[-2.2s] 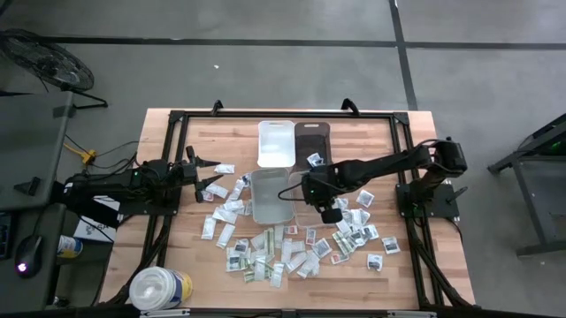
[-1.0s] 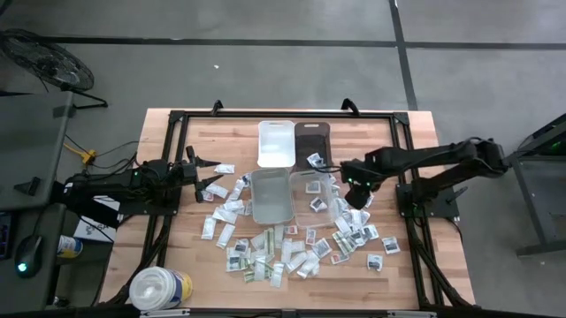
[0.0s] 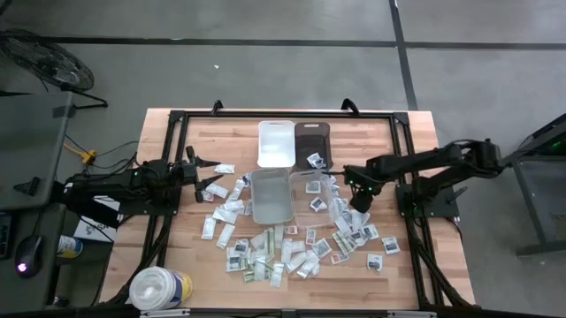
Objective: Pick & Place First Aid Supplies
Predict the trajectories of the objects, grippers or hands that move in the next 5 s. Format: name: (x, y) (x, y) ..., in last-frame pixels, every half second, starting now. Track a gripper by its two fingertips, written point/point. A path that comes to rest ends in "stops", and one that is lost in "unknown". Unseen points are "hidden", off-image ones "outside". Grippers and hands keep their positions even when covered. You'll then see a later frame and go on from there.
small square printed packet: hidden hidden hidden (355, 196) (367, 208) (359, 205) (333, 185) (314, 187) stops
robot's right gripper: (364, 198)/(368, 191) (364, 199)/(366, 197) (359, 193)/(359, 193) (352, 192)/(352, 192) (373, 209)/(373, 209) (354, 206)/(354, 206) (337, 185)/(337, 185) (320, 189)/(320, 189) (317, 193)/(322, 191) (317, 195)/(322, 189) (319, 199)/(318, 187)

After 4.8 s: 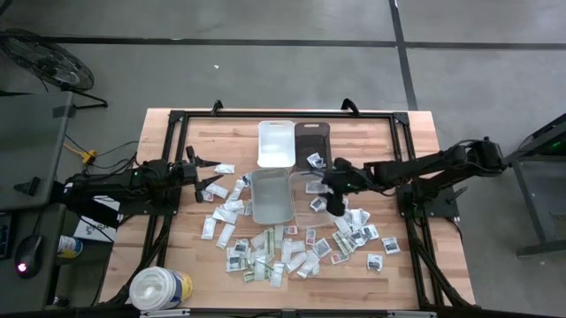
blue and white square packet: hidden (330, 179) (330, 179) (330, 179) (330, 179) (330, 179) (330, 179) (329, 179) (331, 178) (333, 167) (331, 157)
robot's right gripper: (318, 195)/(320, 184) (320, 190)/(320, 179) (342, 186)/(345, 175) (341, 183)/(346, 174) (340, 184)/(343, 174) (336, 185)/(336, 176) (335, 183)/(334, 175) (336, 182)/(336, 180) (338, 180)/(338, 180) (344, 171)/(344, 171) (339, 156)/(339, 156)

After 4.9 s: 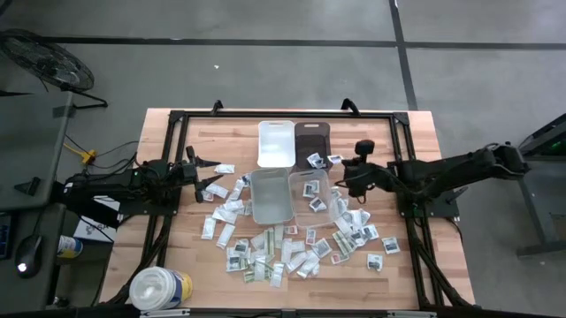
blue and white square packet: (335, 159) (316, 148) (312, 150) (313, 153) stops
small square printed packet: (335, 193) (335, 193) (335, 193) (335, 193) (335, 193) (335, 193) (335, 193) (335, 193) (335, 190) (340, 180) (338, 169)
robot's right gripper: (342, 160)/(342, 160) (320, 150)/(320, 150) (317, 152)/(317, 151) (323, 158)/(325, 150) (339, 190)/(344, 187) (342, 194)/(348, 192) (338, 196)/(343, 194) (337, 196)/(340, 195) (338, 192)/(339, 192) (345, 186)/(345, 186) (342, 172)/(342, 172)

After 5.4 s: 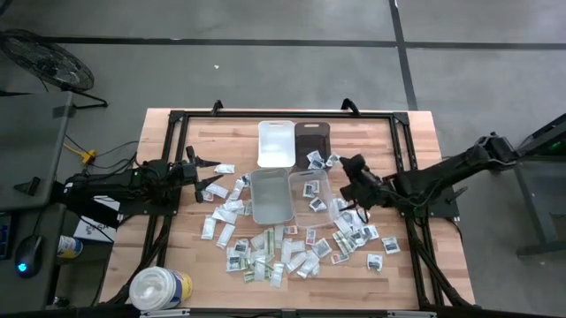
small square printed packet: (333, 160) (317, 187) (311, 201) (308, 204) stops
robot's right gripper: (340, 160)/(340, 160) (324, 187)/(324, 187) (318, 198)/(318, 198) (320, 197)/(318, 193) (339, 178)/(345, 170) (345, 203)/(350, 200) (337, 196)/(343, 193) (335, 197)/(340, 193) (335, 198)/(339, 193) (330, 199)/(334, 195) (332, 195)/(333, 195)

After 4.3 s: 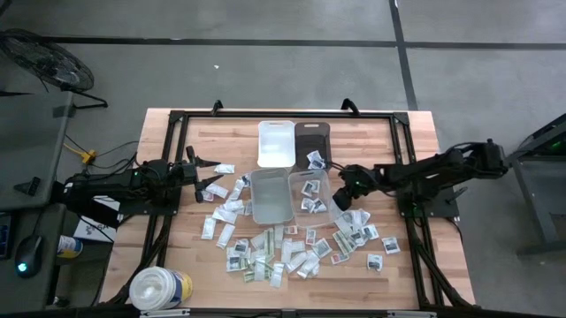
long green-printed bandage: (337, 210) (337, 210) (336, 209) (342, 202) (348, 195) (338, 179) (322, 164) (311, 159) (305, 157) (304, 156) (300, 150)
robot's left gripper: (220, 163)/(223, 174) (220, 163)/(223, 174) (220, 163)/(223, 174) (220, 163)/(223, 174) (220, 161)/(223, 172) (219, 158)/(222, 168) (243, 160)/(244, 170) (288, 154)/(288, 164) (305, 151)/(305, 161) (305, 156)/(305, 156) (305, 155)/(305, 155)
robot's right gripper: (331, 198)/(335, 194) (331, 197)/(333, 194) (334, 195)/(334, 195) (345, 190)/(345, 190) (350, 184)/(350, 184) (345, 166)/(345, 166) (328, 156)/(328, 156) (313, 150)/(313, 150) (308, 149)/(308, 149) (308, 149)/(308, 149) (315, 139)/(318, 132)

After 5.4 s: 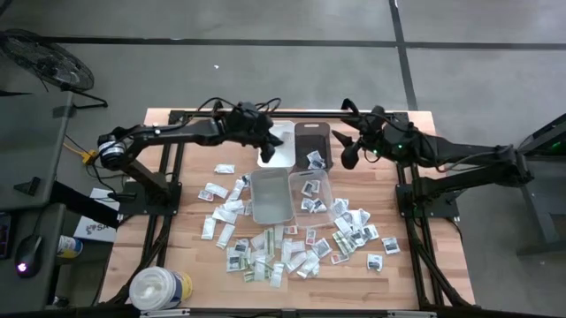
long green-printed bandage: (284, 141) (278, 147) (275, 152) stops
robot's left gripper: (283, 141)/(283, 141) (273, 140)/(273, 140) (273, 139)/(275, 142) (273, 132)/(275, 137) (242, 152)/(244, 158) (232, 165)/(233, 171) (224, 166)/(223, 172) (221, 164)/(220, 170) (221, 169)/(220, 175) (219, 172)/(219, 172) (226, 165)/(226, 165)
robot's right gripper: (333, 132)/(342, 121) (336, 134)/(344, 123) (336, 135)/(344, 124) (337, 141)/(345, 131) (348, 150)/(355, 139) (355, 166)/(359, 157) (349, 172)/(351, 163) stops

